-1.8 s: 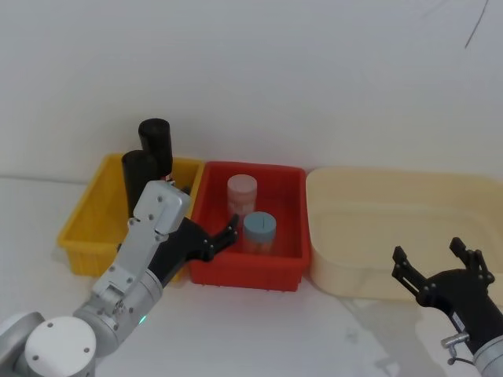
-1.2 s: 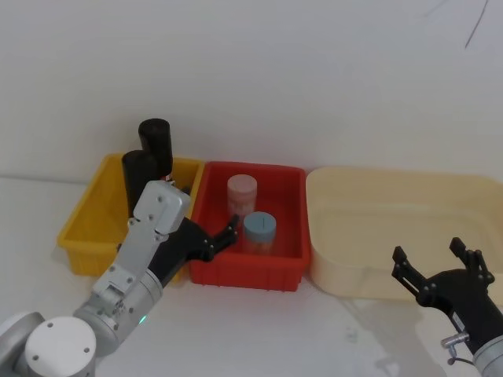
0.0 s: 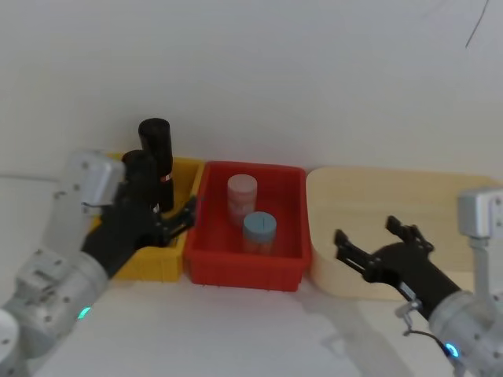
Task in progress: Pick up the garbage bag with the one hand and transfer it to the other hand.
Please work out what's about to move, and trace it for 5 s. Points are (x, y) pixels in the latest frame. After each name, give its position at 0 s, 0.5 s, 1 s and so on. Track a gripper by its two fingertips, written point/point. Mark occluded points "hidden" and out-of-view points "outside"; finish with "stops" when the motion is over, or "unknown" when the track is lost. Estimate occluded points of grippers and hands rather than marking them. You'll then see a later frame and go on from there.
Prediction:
robot's left gripper: (153, 172)/(204, 198) (73, 181)/(128, 199) (58, 182)/(110, 198) (76, 175)/(123, 191) (119, 162)/(160, 181) (132, 154)/(171, 173) (144, 154)/(182, 173) (149, 154)/(186, 173) stops
robot's right gripper: (338, 237)/(388, 223) (285, 218)/(333, 203) (261, 207)/(308, 192) (252, 206)/(297, 191) (246, 207)/(291, 192) (242, 209)/(286, 194) (240, 213)/(284, 198) (240, 217)/(282, 202) (234, 226)/(276, 209) (231, 226)/(273, 209) (234, 231)/(275, 213)

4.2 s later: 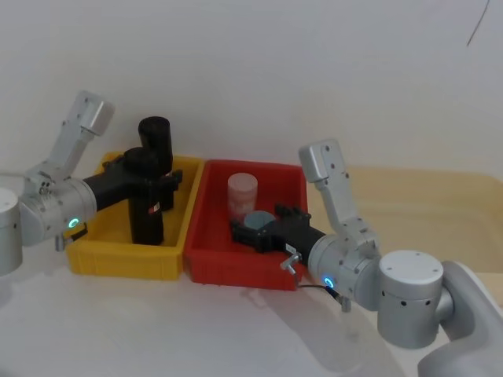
black garbage bag roll: (145, 196) (145, 196) (145, 196) (145, 196) (145, 196) (146, 196) (149, 198) (149, 198) (151, 189) (158, 166) (197, 127)
toothpick jar with blue lid: (259, 233) (259, 233) (259, 233) (259, 233) (259, 233) (259, 233) (259, 233) (259, 233) (259, 229) (259, 217) (306, 186)
robot's left gripper: (151, 154)/(188, 173) (151, 155)/(188, 173) (151, 155)/(188, 173) (151, 155)/(188, 173) (151, 155)/(188, 173) (154, 156)/(186, 171) (160, 159)/(180, 168) (161, 159)/(179, 168) (161, 158)/(180, 167) (172, 126)/(192, 138) (206, 73)/(225, 86)
robot's right gripper: (232, 226)/(274, 209) (231, 228)/(273, 210) (234, 231)/(275, 213) (235, 232)/(274, 216) (241, 230)/(267, 219) (241, 230)/(267, 219) (241, 231)/(267, 219) (241, 231)/(267, 219) (241, 231)/(267, 220) (242, 207)/(269, 197) (271, 151)/(299, 147)

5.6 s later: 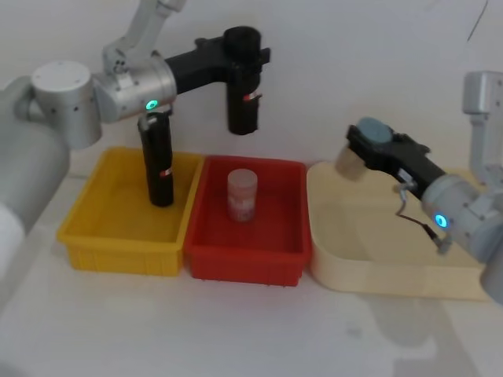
black garbage bag roll: (243, 80) (276, 79) (284, 80) stops
toothpick jar with blue lid: (363, 149) (396, 176) (383, 222) (376, 221) (376, 221) (376, 221) (376, 221) (376, 221) hidden hidden hidden
robot's left gripper: (259, 44)/(276, 56) (296, 39)/(311, 51) (304, 38)/(319, 50) stops
robot's right gripper: (349, 135)/(378, 134) (391, 158)/(421, 156) (396, 169)/(443, 165) (386, 171)/(434, 166) (349, 146)/(399, 136) (313, 112)/(367, 97) (286, 118)/(337, 102) (276, 109)/(326, 94) (268, 100)/(318, 87) (261, 96)/(311, 83) (259, 87)/(308, 76)

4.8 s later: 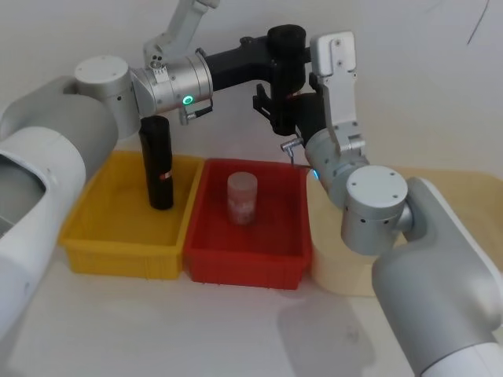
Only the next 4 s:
black garbage bag roll: (287, 80) (287, 76) (287, 76) (287, 76) (301, 76) (315, 75) (348, 108) (386, 149) (416, 181)
robot's right gripper: (260, 90)/(309, 78) (258, 86)/(305, 75) (266, 82)/(294, 76) (266, 82)/(293, 76) (265, 82)/(293, 76) (287, 77)/(314, 71) (343, 81)/(372, 76) (381, 95)/(410, 88) (387, 102)/(433, 90)

